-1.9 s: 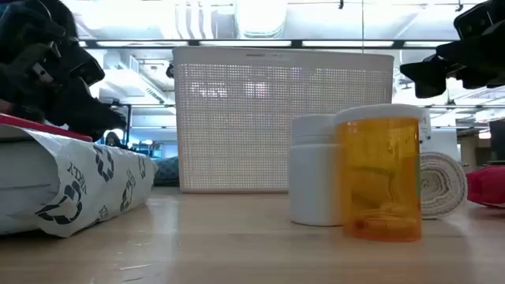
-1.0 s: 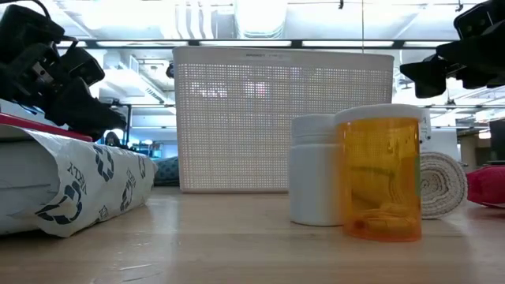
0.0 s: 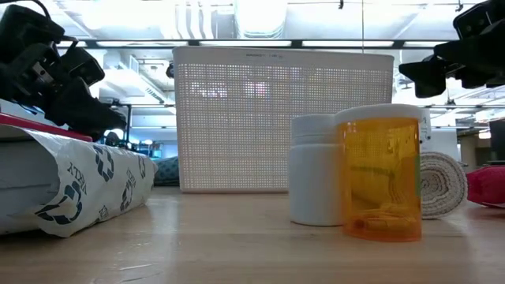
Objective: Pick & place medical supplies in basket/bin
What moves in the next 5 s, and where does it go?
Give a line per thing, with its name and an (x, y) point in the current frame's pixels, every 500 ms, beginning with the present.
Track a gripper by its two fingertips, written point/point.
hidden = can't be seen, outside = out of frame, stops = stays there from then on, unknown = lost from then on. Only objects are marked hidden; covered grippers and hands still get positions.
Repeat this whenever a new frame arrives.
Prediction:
robot's right gripper: (431, 53)/(399, 70) (396, 55)/(393, 94) (432, 64)/(463, 103) (452, 127)/(501, 144) (434, 174)/(487, 185) (439, 195)/(485, 200) (459, 193)/(469, 194) (465, 196)/(477, 196) (401, 159)/(405, 161) (279, 3)/(282, 8) (305, 69)/(310, 71)

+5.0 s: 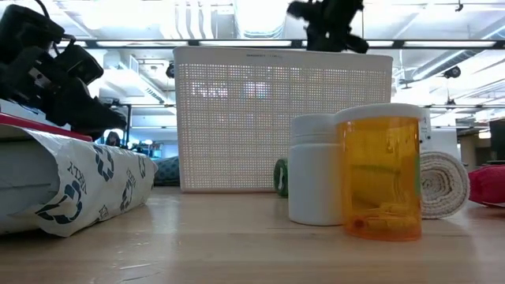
white Vakly wrapped roll: (67, 180) (67, 180) (67, 180) (67, 180) (67, 180) (67, 180) (71, 181) (88, 186) stops
flat red and clear case: (38, 129) (37, 129) (36, 128) (35, 128) (34, 128) (33, 128) (39, 127) (65, 125) (67, 125) (68, 125) (69, 122)
robot's left gripper: (117, 128)/(116, 126) (118, 127)/(116, 125) (127, 115)/(127, 111) (145, 51)/(145, 46) (128, 63)/(127, 50) (23, 69)/(14, 54) outside (71, 134)/(70, 124) (41, 99)/(41, 95) (4, 128)/(2, 122) outside
robot's right gripper: (305, 69)/(310, 71) (279, 46)/(296, 57) outside outside/(322, 6) (332, 9)/(347, 33) (331, 16)/(346, 38) (320, 47)/(332, 59) (320, 48)/(330, 58) (317, 52)/(328, 62) (318, 57)/(328, 65) (318, 58)/(328, 65)

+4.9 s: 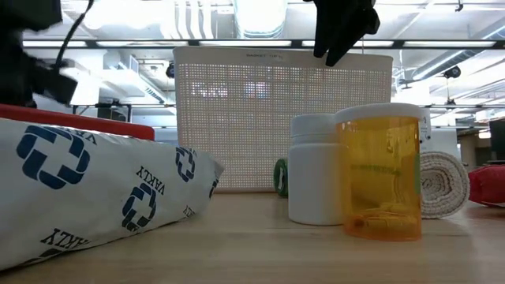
white mesh basket: (283, 120) (283, 120) (284, 120) (288, 121) (279, 121) (262, 118) stops
white Vakly wrapped roll: (90, 186) (99, 187) (107, 188) stops
flat red and clear case: (69, 125) (68, 112) (67, 76) (130, 4) (225, 9) hidden hidden hidden hidden hidden hidden
green cylindrical container: (308, 177) (308, 177) (308, 177) (308, 177) (307, 177) (294, 178) stops
rolled beige bandage: (425, 185) (425, 185) (425, 185) (425, 185) (425, 185) (436, 185) stops
robot's left gripper: outside outside (61, 62)/(60, 61) outside (226, 41)/(227, 41) (227, 78)/(230, 82) (184, 16)/(189, 13) (121, 49)/(119, 40) (112, 73)/(111, 66) (121, 69)/(121, 62) (122, 73)/(124, 66)
robot's right gripper: (318, 58)/(328, 65) (318, 58)/(328, 65) (306, 53)/(317, 60) (307, 13)/(320, 22) outside (338, 6)/(351, 11) (432, 59)/(445, 65) (443, 130)/(439, 137) (413, 155)/(416, 150) (399, 178)/(407, 174) (401, 198)/(396, 187)

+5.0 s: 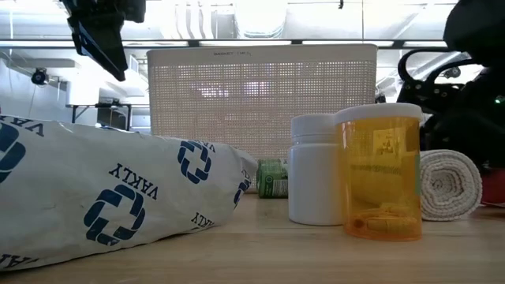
rolled beige bandage: (436, 185) (436, 185) (437, 185) (422, 184) stops
red fabric pouch: (495, 186) (495, 186) (495, 186) (495, 186) (495, 186) (495, 186) (495, 186) (495, 186) (441, 103) (374, 0) hidden
small white packet: (391, 161) (391, 161) (389, 158) (338, 33) hidden hidden hidden hidden hidden hidden hidden
robot's right gripper: (401, 198)/(396, 187) (394, 198)/(391, 190) (380, 188)/(381, 188) (323, 18)/(330, 32) (289, 23)/(307, 39) (430, 30)/(433, 47) outside outside (497, 197)/(502, 196) outside outside/(309, 21)

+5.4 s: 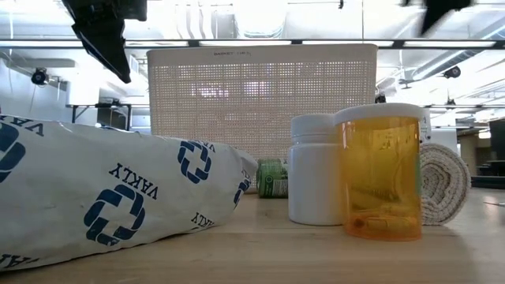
white mesh basket: (262, 118) (262, 118) (262, 118) (262, 118) (262, 118) (262, 118) (273, 119) (284, 120) (288, 120) stops
rolled beige bandage: (418, 184) (417, 184) (415, 184) (439, 186) (331, 8) (305, 9) hidden hidden hidden hidden hidden
robot's left gripper: (127, 76)/(128, 71) (133, 73)/(133, 67) (124, 54)/(121, 47) (107, 65)/(101, 60) (94, 64)/(89, 56) (125, 46)/(123, 33) (156, 67)/(151, 59) (236, 101)/(242, 102) (288, 134)/(306, 146) (273, 162)/(287, 174) (273, 175)/(288, 187)
robot's right gripper: (405, 11)/(420, 38) (390, 103)/(449, 128) (318, 145)/(377, 164) (353, 204)/(406, 206) (311, 18)/(324, 27) outside/(311, 15) (304, 6)/(327, 28) outside/(420, 0) outside outside outside

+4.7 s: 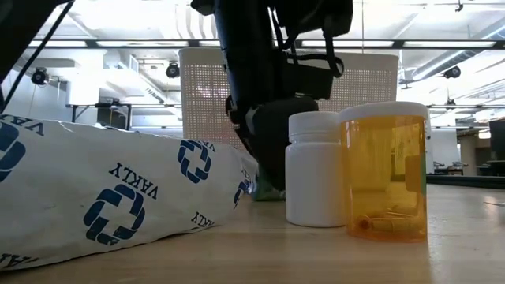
robot's left gripper: (269, 170)/(282, 181) (269, 184)/(282, 196) (311, 129)/(330, 129) (288, 4)/(301, 6) (223, 68)/(238, 69) outside outside outside stops
robot's right gripper: outside outside outside outside outside outside outside/(459, 80) (417, 97)/(414, 118) (365, 124)/(370, 137) (350, 144)/(366, 156) (361, 162)/(371, 167)

